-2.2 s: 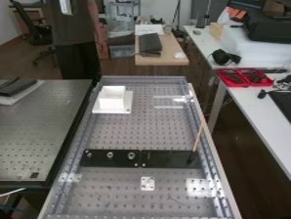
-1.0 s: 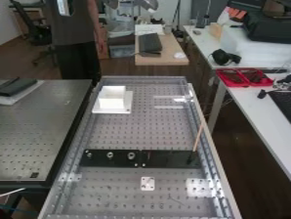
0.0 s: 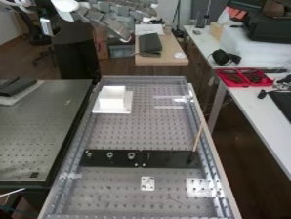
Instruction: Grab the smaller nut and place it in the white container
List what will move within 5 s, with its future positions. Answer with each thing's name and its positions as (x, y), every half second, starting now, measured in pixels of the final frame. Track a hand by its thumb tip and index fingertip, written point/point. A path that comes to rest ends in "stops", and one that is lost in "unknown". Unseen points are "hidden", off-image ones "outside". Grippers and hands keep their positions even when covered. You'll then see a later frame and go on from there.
five-fingered robot hand: (109, 33)/(156, 5) (100, 57)/(140, 37) (90, 81)/(125, 69) (84, 101)/(114, 93) (81, 118)/(104, 111) (77, 135)/(95, 130) (78, 141)/(93, 137) (81, 145)/(93, 141) (82, 148)/(91, 145) (84, 153)/(90, 151) (85, 155)/(90, 152)
human hand in black glove on the left: outside outside (66, 4)/(71, 9) (66, 9)/(71, 14) (65, 17)/(69, 22) (64, 24)/(68, 30) (65, 28)/(70, 34) (67, 31)/(72, 37) (69, 34)/(73, 40) (69, 37)/(73, 42) (70, 38)/(74, 44)
bare human hand on the right: outside outside (79, 49)/(85, 57) (78, 50)/(84, 57) (76, 52)/(83, 57) (74, 54)/(81, 57) (74, 54)/(81, 57) (76, 54)/(83, 57) (78, 54)/(85, 57) stops

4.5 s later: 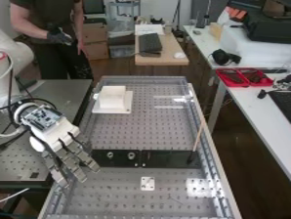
robot's hand: (83, 159) (83, 161) (84, 162) (84, 164) (84, 162) (85, 165) stops

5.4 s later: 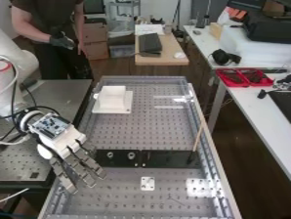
five-fingered robot hand: (87, 156)/(94, 154) (87, 156)/(94, 154) (87, 156)/(94, 154) (88, 155)/(94, 153) (90, 149)/(96, 148) (96, 125)/(102, 123) (105, 105)/(111, 103) (115, 89)/(121, 88) (120, 82)/(126, 82) (118, 83)/(126, 81) (114, 83)/(130, 80)
human hand in black glove on the left: (73, 41)/(76, 46) (73, 41)/(76, 46) (73, 41)/(76, 46) (73, 39)/(77, 44) (74, 36)/(77, 40) (75, 27)/(80, 30) (79, 21)/(85, 24) (84, 17)/(91, 20) stops

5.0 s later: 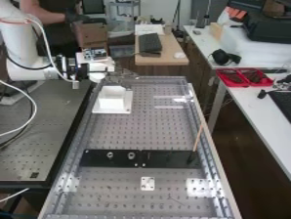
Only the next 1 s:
five-fingered robot hand: (114, 83)/(130, 80) (118, 72)/(141, 65) (123, 61)/(153, 51)

